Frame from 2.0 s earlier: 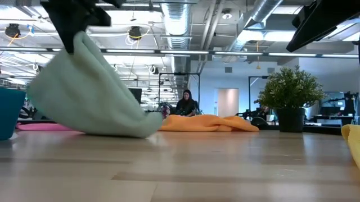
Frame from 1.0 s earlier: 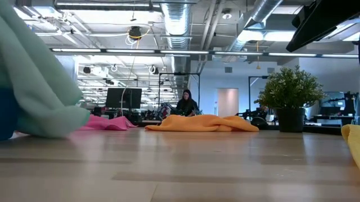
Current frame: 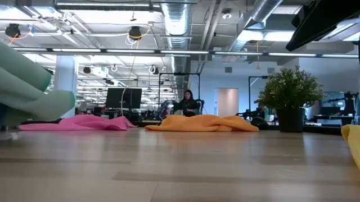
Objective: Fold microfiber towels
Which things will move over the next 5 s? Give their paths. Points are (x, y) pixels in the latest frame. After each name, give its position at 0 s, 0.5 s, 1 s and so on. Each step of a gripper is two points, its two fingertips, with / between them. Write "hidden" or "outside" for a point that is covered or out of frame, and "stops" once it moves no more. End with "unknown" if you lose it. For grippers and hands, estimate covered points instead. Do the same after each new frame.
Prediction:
mint green microfiber towel: (26, 89) (20, 88) hidden hidden hidden hidden hidden hidden (3, 59) stops
robot's left gripper: outside outside outside outside outside outside outside outside (57, 63)/(52, 65) (91, 67)/(89, 69) (46, 80)/(45, 82)
robot's right gripper: (296, 42)/(288, 49) (299, 42)/(290, 49) (323, 33)/(307, 42) (329, 29)/(312, 39) (328, 26)/(311, 37) (328, 25)/(310, 36) (328, 25)/(310, 36) (328, 25)/(310, 36) (287, 21)/(277, 31) (241, 44)/(236, 49) (229, 51)/(226, 55)

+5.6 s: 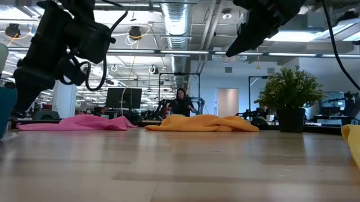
pink microfiber towel: (83, 123) (83, 123) (83, 123) (83, 123) (83, 123) (83, 123) (83, 123) (87, 123) (92, 123) stops
robot's left gripper: (23, 106)/(22, 109) (23, 114)/(22, 117) (29, 112)/(29, 118) (14, 123)/(14, 130) (20, 124)/(20, 130) (14, 128)/(14, 132) (14, 133)/(14, 133) (42, 133)/(42, 133) (62, 130)/(62, 131) (61, 119)/(57, 121) (41, 123)/(36, 125)

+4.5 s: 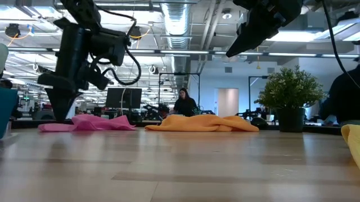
pink microfiber towel: (90, 123) (90, 123) (90, 123) (90, 123) (90, 123) (89, 123) (89, 123) (93, 123) (98, 112) (102, 100) (105, 94)
robot's left gripper: (63, 120)/(60, 122) (42, 123)/(37, 125) (42, 125)/(37, 126) (45, 125)/(40, 127) (43, 127)/(39, 128) (40, 127)/(37, 129) (34, 132)/(31, 134) (52, 128)/(52, 128) (84, 94)/(84, 94) (90, 49)/(90, 49) (94, 39)/(94, 39)
robot's right gripper: (230, 52)/(226, 56) (230, 52)/(226, 56) (230, 52)/(227, 56) (230, 53)/(227, 56) (230, 53)/(227, 56) (230, 53)/(227, 56) (230, 53)/(227, 56) (230, 53)/(227, 56) (229, 52)/(223, 53) (212, 46)/(208, 47) (161, 44)/(163, 43)

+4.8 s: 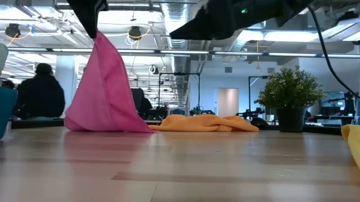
pink microfiber towel: (105, 94) (105, 94) (107, 94) (112, 92) (122, 82) (121, 79) (122, 78) (123, 77) (131, 75) (147, 69) (167, 68)
robot's left gripper: (94, 39)/(94, 39) (97, 38)/(97, 38) (101, 37)/(101, 37) (109, 36)/(109, 36) (113, 8)/(113, 8) outside outside outside outside (101, 23)/(101, 23) (123, 17)/(123, 17)
robot's right gripper: (169, 37)/(170, 37) (144, 63)/(147, 61) (129, 64)/(133, 64) (130, 67)/(134, 67) (140, 90)/(142, 88) (148, 104)/(150, 102) (154, 111)/(154, 109) (159, 116)/(159, 115) (174, 88)/(174, 88) (203, 62)/(203, 62) (218, 40)/(218, 40)

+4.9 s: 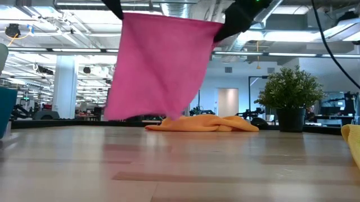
pink microfiber towel: (161, 64) (189, 83) (218, 102) (240, 118) stops
robot's left gripper: (121, 19)/(121, 19) (128, 19)/(128, 19) (107, 43)/(107, 43) (122, 49)/(122, 49) (157, 77)/(157, 77) (198, 85)/(198, 85) (221, 94)/(222, 98) (232, 114)/(232, 120) (237, 127)/(236, 135) stops
robot's right gripper: (214, 41)/(214, 41) (225, 48)/(225, 48) (250, 75)/(250, 75) (272, 80)/(272, 81) (266, 75)/(266, 75) stops

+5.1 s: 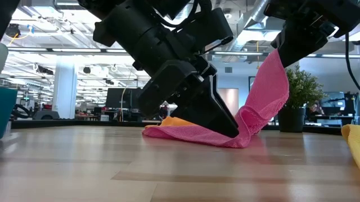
pink microfiber towel: (240, 117) (240, 117) (236, 116) (231, 114) (229, 114) (231, 114) (232, 120) (234, 121) (234, 128) (233, 132) (233, 132)
robot's left gripper: (238, 128)/(238, 134) (242, 144)/(242, 152) (232, 150)/(232, 151) (200, 122)/(200, 122) (150, 85)/(150, 85) (173, 81)/(173, 81) (165, 96)/(165, 96) (163, 111)/(163, 111) (167, 111)/(169, 115) (167, 92)/(170, 98) (166, 72)/(170, 77)
robot's right gripper: (266, 74)/(266, 75) (266, 74)/(265, 74) (266, 74)/(265, 74) (286, 81)/(285, 81) (333, 82)/(332, 82) (305, 98)/(304, 98) (287, 109)/(287, 109) (288, 112)/(288, 112) (284, 112)/(284, 112) (305, 110)/(293, 110) (324, 145)/(304, 135)

